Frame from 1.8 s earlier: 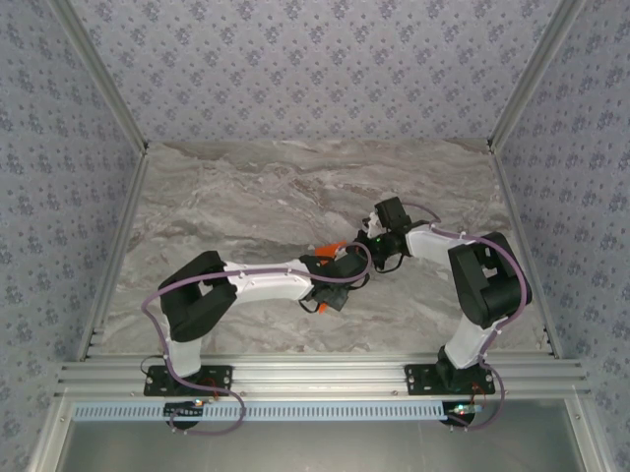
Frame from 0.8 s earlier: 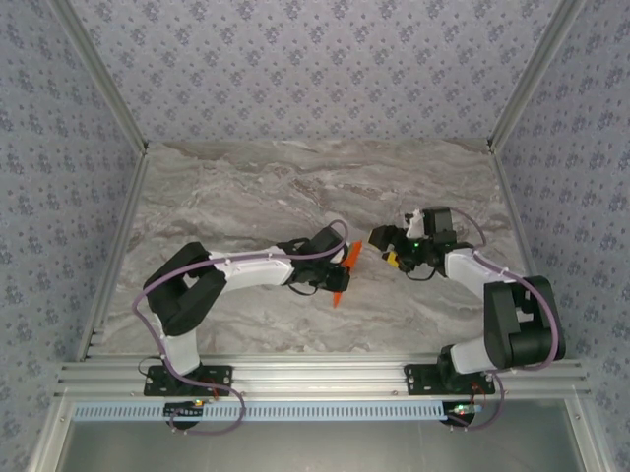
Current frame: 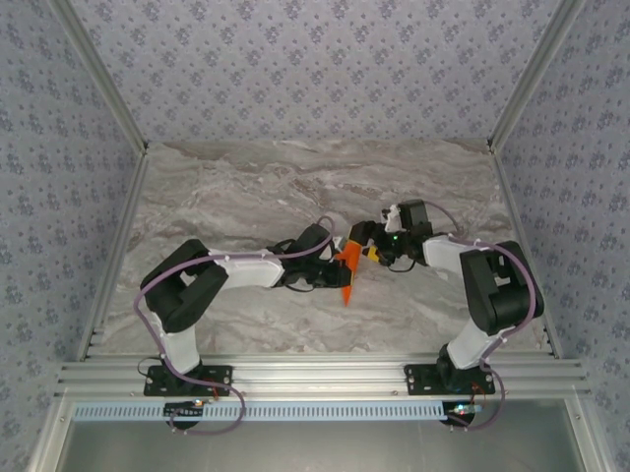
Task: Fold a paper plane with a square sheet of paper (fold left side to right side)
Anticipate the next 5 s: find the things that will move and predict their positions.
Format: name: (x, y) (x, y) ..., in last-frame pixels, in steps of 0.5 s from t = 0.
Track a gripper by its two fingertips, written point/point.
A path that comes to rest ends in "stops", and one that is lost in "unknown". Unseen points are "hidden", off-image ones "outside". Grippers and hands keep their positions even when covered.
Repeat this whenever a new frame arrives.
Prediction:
robot's right gripper: (347, 238)/(362, 252) (340, 238)/(356, 251) (338, 242)/(357, 254) (337, 244)/(357, 254) (337, 244)/(357, 254) (337, 244)/(357, 254) (353, 245)/(361, 249) (349, 260)/(349, 260) (346, 260)/(346, 260) (345, 261)/(346, 261) (348, 260)/(351, 261)

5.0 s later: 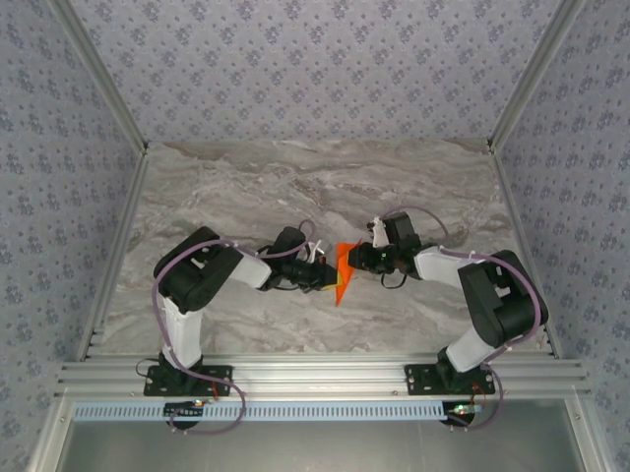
robot's left gripper: (341, 283)/(341, 283) (341, 283)/(341, 283) (341, 283)/(341, 283) (338, 281)/(343, 278) (335, 267)/(342, 262) stops

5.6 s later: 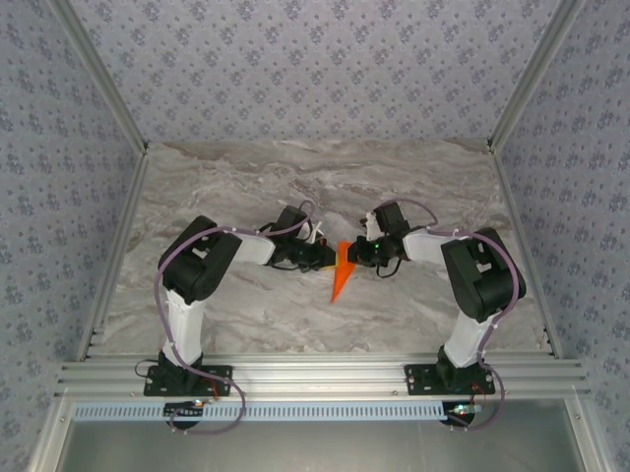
robot's left gripper: (338, 264)/(338, 264) (336, 264)/(339, 263) (339, 269)/(343, 268) (346, 285)/(351, 284) (345, 286)/(350, 285) (343, 289)/(347, 288) (342, 290)/(346, 289) stops

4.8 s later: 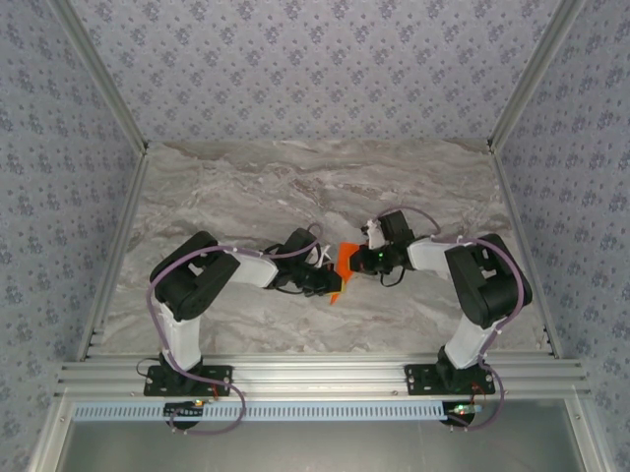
orange paper plane: (345, 267) (345, 267) (351, 263) (355, 259) (355, 259) (353, 260) stops
robot's left gripper: (343, 291)/(343, 291) (343, 290)/(343, 290) (344, 290)/(344, 290) (344, 290)/(344, 290) (344, 290)/(344, 290) (345, 286)/(345, 286) (356, 272)/(356, 272) (359, 270)/(359, 270) (355, 275)/(355, 275) (343, 284)/(343, 284) (328, 300)/(328, 300)
robot's right gripper: (349, 267)/(349, 267) (358, 257)/(358, 257) (367, 247)/(367, 247) (387, 228)/(387, 228) (360, 250)/(360, 250) (359, 257)/(359, 257) stops

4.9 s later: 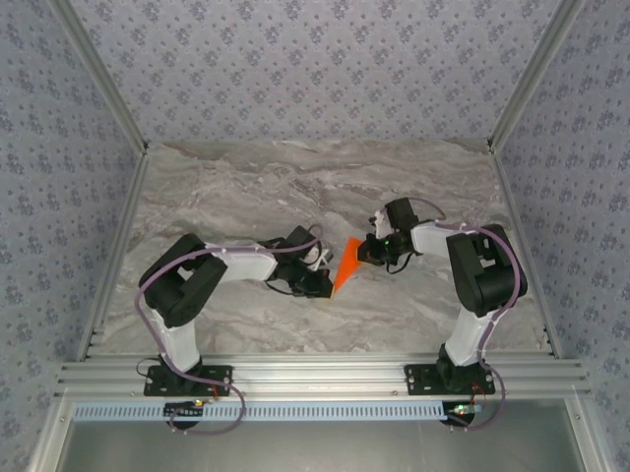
orange paper plane: (349, 262) (351, 262) (351, 263) (351, 263) (352, 264) (352, 269) (352, 274) (352, 274) (352, 275) (349, 276) (345, 254)
robot's left gripper: (330, 297)/(330, 297) (313, 300)/(314, 300) (292, 264)/(305, 263) (280, 268)/(295, 267) (274, 266)/(290, 265) (265, 265)/(283, 263) (257, 263)/(280, 260) (256, 264)/(278, 261) (255, 264)/(278, 261) stops
robot's right gripper: (358, 259)/(358, 259) (359, 246)/(368, 249) (340, 254)/(364, 254) (347, 258)/(360, 258) (356, 254)/(356, 254) (356, 273)/(359, 274) (354, 266)/(373, 265) (355, 284)/(369, 284) (352, 286)/(363, 286) (345, 293)/(353, 292) (347, 272)/(347, 272)

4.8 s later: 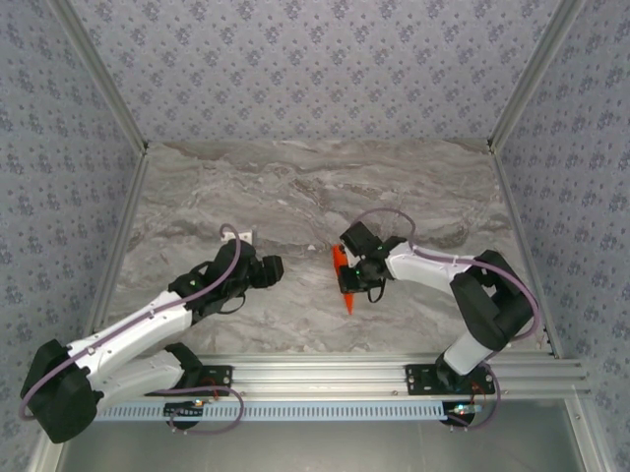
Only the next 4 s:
orange paper plane: (345, 274) (346, 224) (349, 221) stops
robot's left gripper: (254, 266)/(277, 263) (243, 268)/(276, 266) (241, 272)/(273, 270) (241, 273)/(273, 271) (237, 276)/(269, 274) (216, 264)/(247, 253) (165, 249)/(200, 237) (172, 249)/(208, 245) (173, 235)/(207, 230)
robot's right gripper: (344, 288)/(347, 288) (347, 231)/(347, 231) (349, 230)/(352, 230) (342, 235)/(353, 234) (343, 235)/(357, 234) (346, 227)/(368, 225) (398, 222)/(435, 225) (427, 229)/(462, 235) (420, 227)/(453, 230)

